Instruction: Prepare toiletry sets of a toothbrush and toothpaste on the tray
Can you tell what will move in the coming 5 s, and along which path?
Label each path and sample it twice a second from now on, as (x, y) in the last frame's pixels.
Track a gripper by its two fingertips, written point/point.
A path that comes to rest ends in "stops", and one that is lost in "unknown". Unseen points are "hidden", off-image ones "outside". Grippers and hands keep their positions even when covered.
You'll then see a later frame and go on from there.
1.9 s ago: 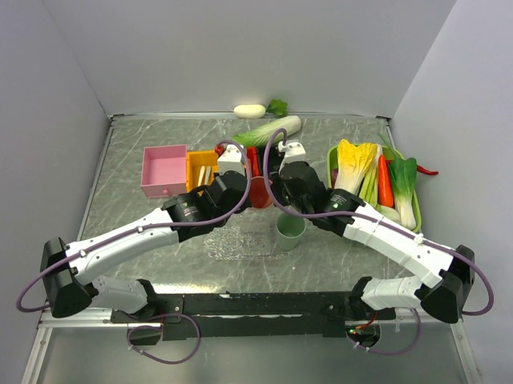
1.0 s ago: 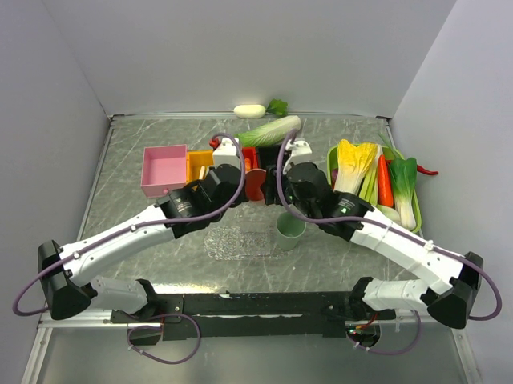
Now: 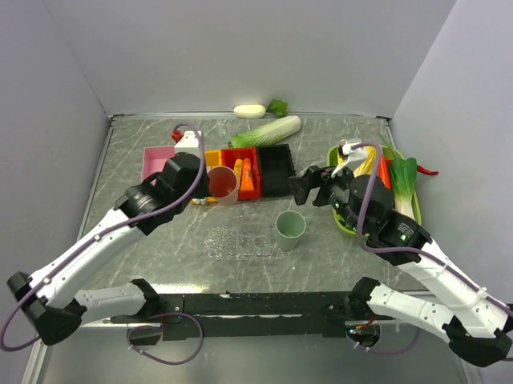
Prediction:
pink plastic cup: (223, 185) (214, 214) (213, 232) stops
robot's left gripper: (207, 179)/(208, 179) (197, 213)/(198, 213) (196, 225)/(197, 225) (199, 224)/(200, 224) (200, 225)/(201, 225) (200, 225)/(201, 224) (200, 224)/(203, 224) (196, 224)/(207, 224) (195, 223)/(210, 223) (186, 213)/(214, 214) (200, 168)/(228, 171)
robot's right gripper: (290, 178)/(316, 172) (304, 183)/(328, 180) (308, 185)/(332, 182) (309, 187)/(333, 184) (308, 189)/(332, 186) stops

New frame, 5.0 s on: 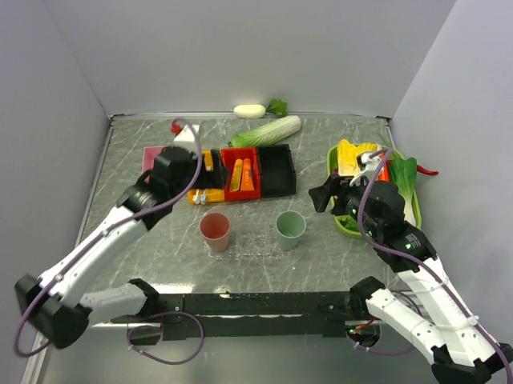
robot's left gripper: (200, 168)/(228, 171) (189, 158)/(217, 161) (177, 148)/(207, 148) (170, 147)/(200, 146) stops
robot's right gripper: (310, 189)/(333, 188) (285, 180)/(304, 178) (235, 172)/(253, 169) (234, 181)/(247, 178) (242, 179)/(254, 178) (243, 183)/(254, 182) (241, 183)/(253, 181) (239, 183)/(253, 181) (242, 183)/(252, 182) (241, 186)/(250, 184) (240, 186)/(248, 185)

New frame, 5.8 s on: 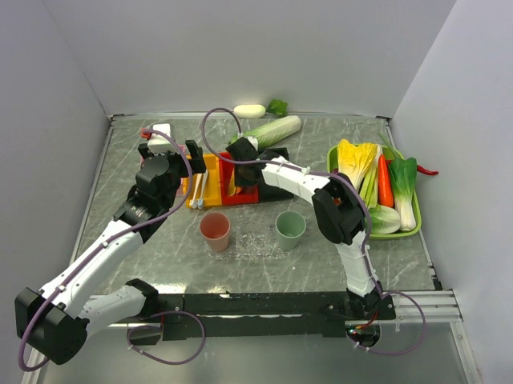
orange toothpaste tube: (244, 178) (251, 177) (257, 175) (268, 202) (270, 236) (270, 250) (270, 253) (274, 244) (274, 221) (273, 213) (272, 212)
robot's left gripper: (170, 150)/(200, 148) (174, 149)/(204, 149) (191, 146)/(219, 157) (233, 176)/(244, 207) (262, 221)/(258, 255) (265, 231)/(261, 260) (267, 246)/(263, 259) (267, 247)/(265, 258) (267, 223)/(268, 231) (265, 218)/(267, 225) (264, 216)/(267, 224)
robot's right gripper: (241, 185)/(241, 185) (241, 177)/(241, 177) (255, 175)/(255, 175) (275, 206)/(275, 206) (280, 243)/(280, 243) (279, 251)/(279, 251) (279, 255)/(279, 255) (279, 247)/(280, 246) (282, 234)/(293, 225) (282, 215)/(294, 211) (279, 210)/(283, 209)

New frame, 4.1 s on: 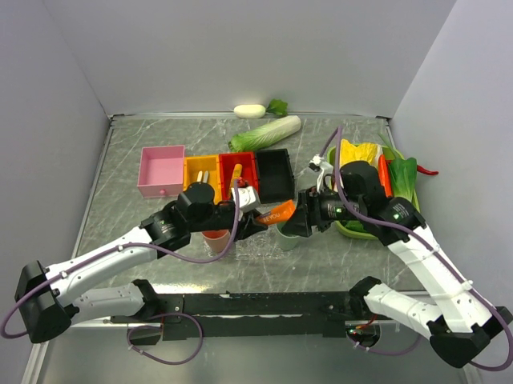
orange toothpaste tube: (273, 214) (273, 213) (272, 212) (274, 215) (272, 215) (266, 215) (260, 213) (258, 210) (258, 210) stops
robot's left gripper: (265, 219)/(268, 227) (265, 217)/(267, 225) (264, 217)/(267, 224) (261, 207)/(270, 236) (233, 177)/(247, 201) (192, 160)/(219, 171) stops
robot's right gripper: (283, 228)/(295, 221) (280, 212)/(290, 208) (281, 209)/(282, 209) (284, 212)/(284, 212) (288, 205)/(288, 205) (268, 209)/(268, 209) (261, 210)/(261, 210) (259, 208)/(259, 208) (258, 209)/(258, 209) (259, 211)/(259, 211) (260, 213)/(260, 213)

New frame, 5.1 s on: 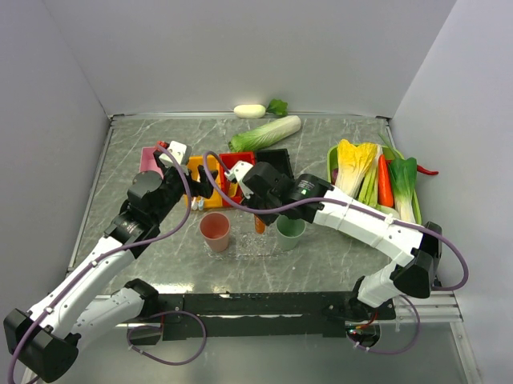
orange toothpaste tube: (260, 214) (259, 215) (258, 215) (259, 218) (258, 219) (260, 222) (260, 223) stops
robot's right gripper: (260, 213)/(260, 213) (259, 214)/(259, 214) (258, 214)/(258, 214) (259, 217)/(259, 217) (258, 218)/(258, 218) (259, 220)/(259, 220) (260, 222)/(260, 222) (259, 222)/(259, 222) (258, 221)/(258, 221) (257, 222)/(259, 220) (254, 226)/(262, 216)

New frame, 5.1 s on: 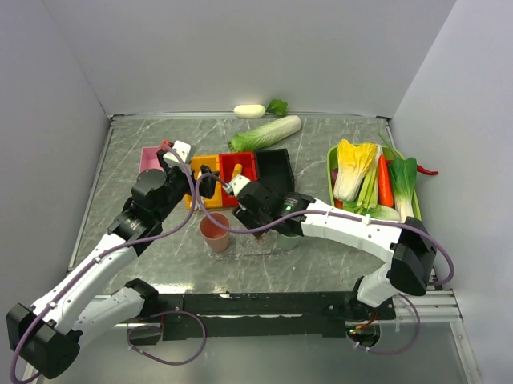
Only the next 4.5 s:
yellow toothpaste tube: (235, 180) (235, 180) (235, 180) (235, 180) (235, 180) (235, 180) hidden hidden (248, 158) (248, 181)
robot's left gripper: (191, 161)/(218, 171) (189, 162)/(217, 171) (215, 160)/(240, 170) (229, 169)/(242, 174) (231, 183)/(241, 187) (234, 187)/(240, 190) (234, 189)/(238, 191) (236, 189)/(236, 189) (238, 169)/(238, 169) (229, 194)/(229, 194)
robot's right gripper: (252, 226)/(262, 215) (254, 219)/(270, 204) (287, 198)/(307, 186) (296, 209)/(316, 196) (296, 212)/(314, 199) (296, 212)/(315, 198) (296, 211)/(315, 198) (297, 210)/(316, 197) (297, 208)/(316, 194) (276, 189)/(293, 176)

